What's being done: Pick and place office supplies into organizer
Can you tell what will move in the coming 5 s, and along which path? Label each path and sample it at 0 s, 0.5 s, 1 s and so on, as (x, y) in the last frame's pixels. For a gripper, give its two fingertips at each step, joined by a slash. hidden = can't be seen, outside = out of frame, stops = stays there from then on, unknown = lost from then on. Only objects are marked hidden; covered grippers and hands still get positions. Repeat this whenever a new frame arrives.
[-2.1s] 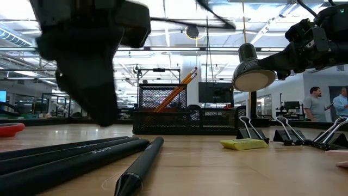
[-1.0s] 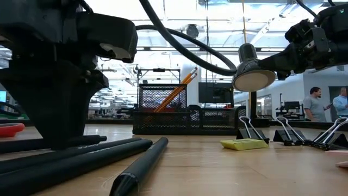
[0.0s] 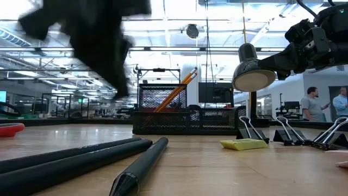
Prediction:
black pen 1: (95, 102) (121, 92) (147, 82) (168, 77) (165, 91) (164, 95) (164, 105) stops
robot's left gripper: (126, 98)/(126, 99) outside (183, 48)/(183, 48) (177, 72)/(177, 71) (176, 82)/(176, 82) (174, 86)/(174, 86) (173, 87)/(174, 85) (173, 61)/(175, 59) (132, 84)/(132, 80) (118, 119)/(114, 113) (125, 131)/(123, 128)

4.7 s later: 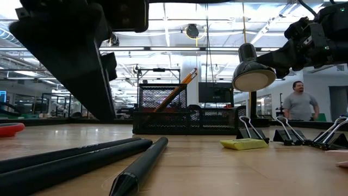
black pen 2: (71, 154) (73, 149) (82, 146) (82, 146) (86, 145) (98, 144) (111, 122) (161, 32) (174, 40) (166, 68) (167, 88)
black pen 3: (73, 166) (80, 167) (94, 174) stops
black pen 4: (141, 167) (150, 166) (162, 167) stops
robot's left gripper: (114, 121)/(109, 116) (125, 155)/(122, 155) (85, 172)/(77, 176) (99, 169)/(92, 172) (121, 162)/(114, 165) (126, 177)/(125, 178) (147, 123)/(147, 123) (187, 8)/(187, 8) (192, 28)/(192, 27) (177, 51)/(177, 51) (181, 73)/(181, 72)

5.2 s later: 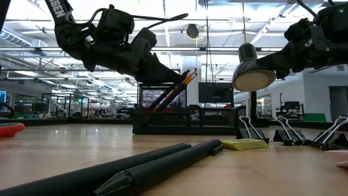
black pen 2: (166, 92) (165, 96) (165, 99) stops
robot's left gripper: (181, 78)/(181, 78) (179, 82)/(179, 82) (180, 81)/(181, 78) (173, 58)/(174, 55) (157, 57)/(158, 43) (179, 76)/(187, 56) (106, 65)/(108, 62) (70, 72)/(72, 69) (92, 79)/(95, 78) (103, 99)/(106, 99) (127, 59)/(129, 60)
robot's right gripper: (257, 72)/(257, 72) (257, 72)/(257, 72) (257, 72)/(257, 72) (257, 72)/(257, 72) (257, 70)/(257, 70) (256, 66)/(256, 67) (260, 64)/(260, 64) (263, 70)/(262, 70) (279, 57)/(279, 57) (281, 56)/(281, 57) (279, 42)/(267, 49)

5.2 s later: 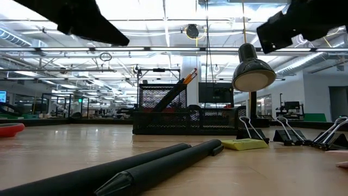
black binder clip 1: (291, 134) (291, 134) (291, 134) (291, 134) (291, 134) (274, 119) (246, 93) (199, 51) (174, 88) (172, 104) (175, 112)
black binder clip 2: (252, 132) (252, 132) (252, 132) (252, 132) (252, 132) (248, 132) (242, 132) stops
robot's left gripper: (129, 43)/(129, 43) (118, 41)/(115, 37) (123, 47)/(120, 45) (123, 47)/(120, 45) (123, 46)/(120, 45) (123, 47)/(120, 45) (123, 47)/(120, 46) (124, 47)/(121, 45) (125, 48)/(123, 47) stops
robot's right gripper: (276, 32)/(257, 43) (269, 77)/(250, 86) (247, 106)/(234, 109) (249, 108)/(236, 112) (286, 131)/(265, 134) (276, 135)/(268, 136) (243, 109)/(243, 109) (195, 51)/(195, 51) (170, 87)/(170, 87) (171, 103)/(171, 103) (173, 108)/(174, 108)

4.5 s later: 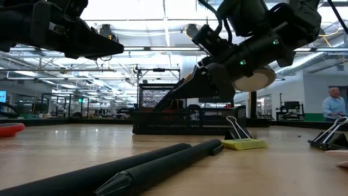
black binder clip 1: (172, 104) (175, 112) (178, 120) stops
robot's right gripper: (171, 103)/(171, 103) (173, 108)/(174, 108) (173, 108)/(174, 107) (171, 77)/(171, 77) (176, 70)/(175, 69) (176, 69)/(175, 69) (201, 88)/(196, 88) (230, 104)/(213, 103) (232, 122)/(218, 123) (229, 129)/(217, 128) (232, 132)/(221, 131)

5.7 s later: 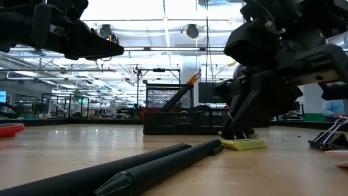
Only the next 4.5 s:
black binder clip 2: (235, 130) (220, 116) (186, 83) (182, 92) (177, 100) (176, 107) (178, 113) (179, 119) stops
robot's right gripper: (229, 148)/(226, 147) (206, 110)/(206, 110) (181, 85)/(181, 85) (176, 105)/(176, 105) (172, 105)/(172, 105) (173, 107)/(173, 107) (177, 112)/(177, 111) (173, 107)/(174, 105) (172, 87)/(172, 84) (176, 69)/(175, 67)

